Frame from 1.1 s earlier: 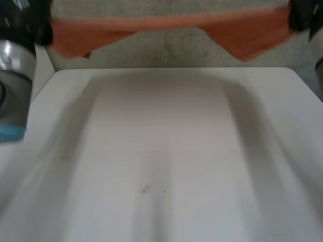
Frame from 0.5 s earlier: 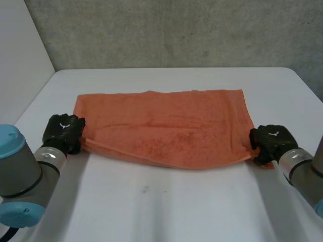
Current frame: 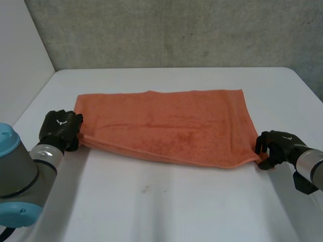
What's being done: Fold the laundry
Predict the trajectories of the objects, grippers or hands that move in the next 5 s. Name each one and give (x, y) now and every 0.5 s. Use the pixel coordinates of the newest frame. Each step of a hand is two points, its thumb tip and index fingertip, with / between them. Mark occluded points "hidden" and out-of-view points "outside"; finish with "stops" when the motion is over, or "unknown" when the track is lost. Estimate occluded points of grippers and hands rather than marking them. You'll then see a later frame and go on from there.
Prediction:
orange towel: (168, 127) (166, 127) (165, 128) (169, 134) (177, 144) (179, 144) (177, 136) (176, 133) (175, 133) (216, 138) (177, 138)
left hand: (78, 143)/(81, 126) (74, 154)/(79, 130) (70, 159)/(74, 142) (68, 156)/(73, 144) (67, 154)/(76, 137) (72, 142)/(85, 116) (83, 124)/(96, 87) (86, 122)/(96, 78) (84, 131)/(87, 84) (82, 132)/(85, 85) (80, 132)/(83, 85)
right hand: (260, 166)/(257, 152) (264, 157)/(262, 147) (269, 154)/(267, 146) (279, 157)/(272, 146) (294, 161)/(279, 147) (289, 153)/(275, 131) (272, 137)/(263, 104) (271, 136)/(266, 109) (280, 146)/(277, 135) outside (155, 127)/(141, 109)

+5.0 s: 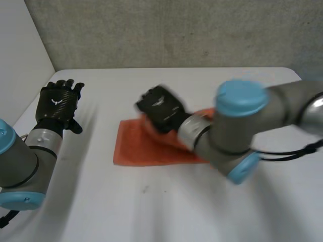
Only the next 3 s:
orange towel: (177, 138) (176, 139) (172, 141) (159, 141) (159, 142) (158, 143) (152, 144)
left hand: (80, 132)/(83, 85) (82, 133)/(84, 86) (83, 134)/(86, 88) (90, 132)/(95, 84) (128, 127)/(134, 77) (151, 153)/(154, 112) (131, 160)/(135, 119)
right hand: (155, 127)/(141, 109) (196, 141)/(186, 126) (211, 153)/(203, 139) (150, 152)/(137, 129) (188, 135)/(179, 94) (190, 145)/(181, 110) (177, 153)/(168, 120)

